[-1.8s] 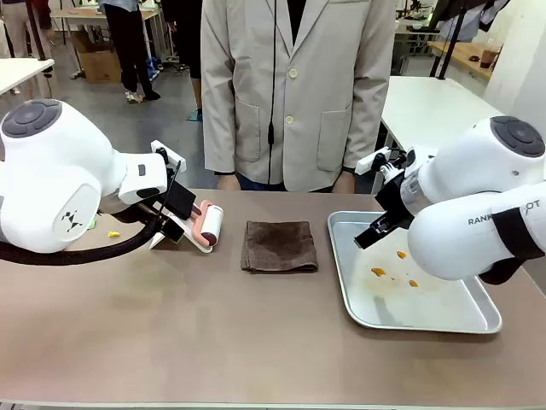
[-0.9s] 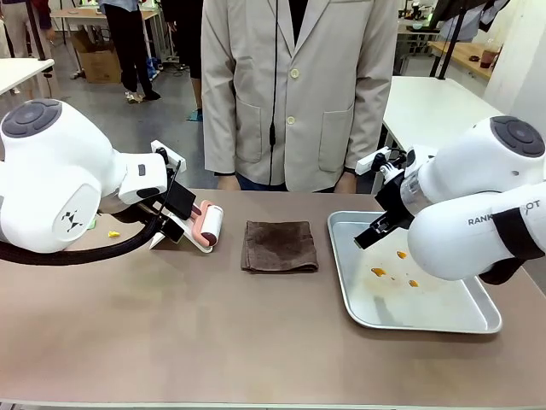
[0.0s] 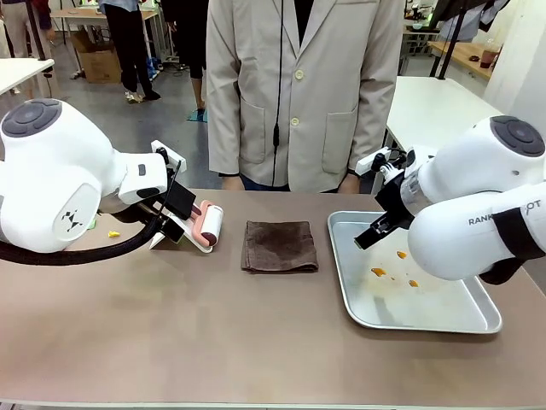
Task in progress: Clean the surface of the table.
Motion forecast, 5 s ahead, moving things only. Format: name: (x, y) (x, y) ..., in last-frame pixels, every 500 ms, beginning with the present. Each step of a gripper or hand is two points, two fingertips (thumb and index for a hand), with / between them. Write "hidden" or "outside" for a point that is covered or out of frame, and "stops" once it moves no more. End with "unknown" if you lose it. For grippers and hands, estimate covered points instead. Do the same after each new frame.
robot's left gripper: (178, 241)/(149, 221) (162, 241)/(136, 221) (94, 208)/(71, 212) outside outside outside outside outside outside/(1, 183) (105, 136)/(86, 169) (150, 150)/(120, 170)
robot's right gripper: (385, 224)/(357, 243) (403, 234)/(373, 244) (449, 226)/(426, 211) outside outside outside outside outside (471, 210)/(458, 176) (375, 224)/(341, 204) (336, 227)/(298, 216)

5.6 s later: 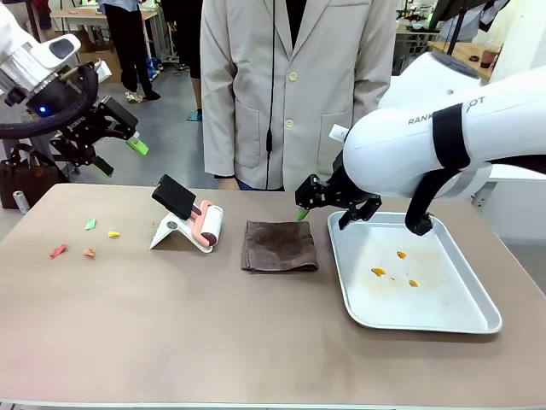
robot's left gripper: (146, 156)/(115, 174) (153, 160)/(122, 178) (163, 162)/(134, 182) (168, 177)/(140, 196) (172, 184)/(148, 203) (178, 185)/(155, 204) (179, 187)/(156, 205) (177, 186)/(155, 205) (177, 187)/(155, 204) (175, 196)/(166, 202) (171, 197)/(171, 197)
robot's right gripper: (338, 227)/(300, 216) (331, 225)/(294, 215) (313, 222)/(278, 214) (310, 225)/(275, 217) (310, 227)/(276, 220) (312, 230)/(278, 223) (315, 238)/(281, 237) (315, 242)/(279, 239) (316, 244)/(281, 241) (309, 247)/(288, 246) (307, 247)/(288, 246)

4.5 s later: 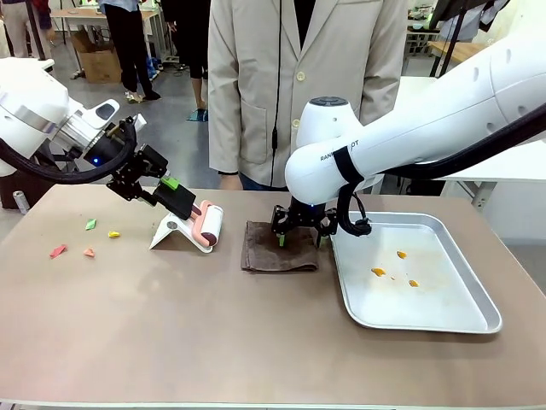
pink lint roller with black handle: (191, 212) (192, 211) (193, 210) (192, 205) (182, 189) (147, 181) (95, 183) (43, 185) (1, 186) stops
brown cloth: (279, 247) (280, 247) (281, 246) (280, 243) (274, 228) (284, 206) (350, 209) (415, 211) (470, 215) (483, 221) (483, 221)
robot's left gripper: (175, 196)/(166, 202) (171, 197)/(171, 197) (175, 194)/(170, 198) (175, 190)/(170, 194) (162, 172)/(158, 178) (113, 156)/(112, 165) (34, 152)/(37, 163) outside outside outside outside
robot's right gripper: (309, 247)/(288, 246) (307, 247)/(288, 246) (298, 246)/(294, 246) (297, 246)/(293, 245) (285, 217)/(282, 216) (275, 189)/(273, 185) (319, 188)/(320, 182) (424, 194)/(426, 189) (484, 205)/(486, 200) (494, 214)/(497, 210) (494, 214)/(496, 210)

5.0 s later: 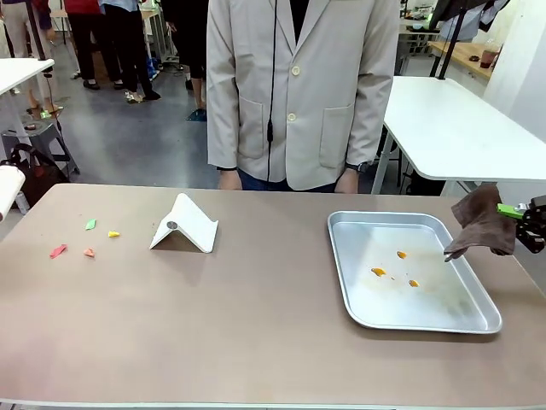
brown cloth: (483, 221) (483, 221) (483, 221) (483, 221) (473, 231) (446, 238) (451, 239) (462, 249) (449, 257) (434, 261) (420, 264)
hand on the left: (240, 191)/(233, 202) (239, 191)/(232, 201) (239, 191)/(232, 201) (238, 190)/(231, 201) (238, 190)/(231, 201) (238, 190)/(231, 201) (237, 191)/(230, 202) (236, 192)/(229, 202) (234, 193)/(227, 204) (226, 199)/(219, 209) (217, 204)/(211, 214)
hand on the right: (336, 193)/(342, 203) (342, 184)/(355, 199) (347, 175)/(367, 195) (352, 167)/(380, 191) (352, 167)/(380, 191) (349, 167)/(376, 192) (348, 168)/(375, 193) (347, 169)/(374, 194) (345, 173)/(371, 196) (340, 182)/(359, 199) (336, 192)/(346, 203)
robot's right gripper: (494, 214)/(496, 210) (494, 214)/(496, 210) (494, 214)/(496, 210) (494, 214)/(496, 210) (486, 221)/(487, 217) (453, 231)/(452, 228) (459, 230)/(456, 228) (468, 236)/(464, 235) (445, 245)/(442, 244) (419, 259)/(415, 259) (405, 261)/(401, 261)

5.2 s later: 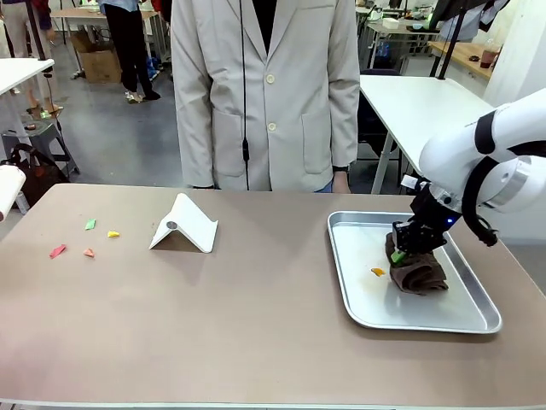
brown cloth: (415, 266) (389, 268) (376, 270) (382, 269) (406, 269) (427, 269) (418, 259) (417, 239) (463, 224) (508, 209) (534, 201)
hand on the left: (214, 206)/(207, 216) outside (221, 200)/(214, 211) (235, 200)/(228, 210) stops
robot's right gripper: (399, 261)/(395, 261) (367, 265)/(364, 264) (355, 270)/(352, 270) (362, 269)/(359, 268) (394, 267)/(391, 266) (417, 267)/(414, 266) (412, 258)/(409, 256) (407, 212)/(407, 209) (450, 193)/(453, 189) (529, 184)/(533, 180) outside

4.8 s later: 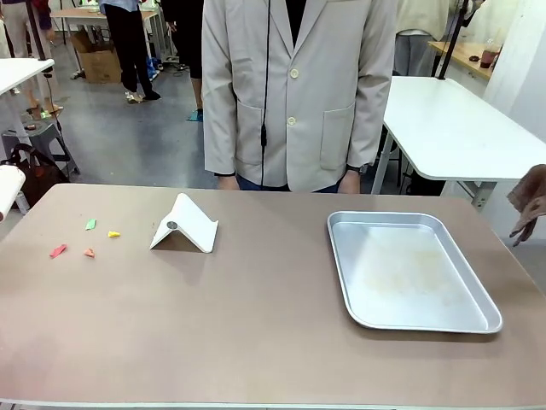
pink lint roller with black handle: (1, 186) (1, 186) (1, 186) (1, 186) (1, 186) (3, 194) (7, 205) (11, 217) (11, 232) (18, 238) (33, 236)

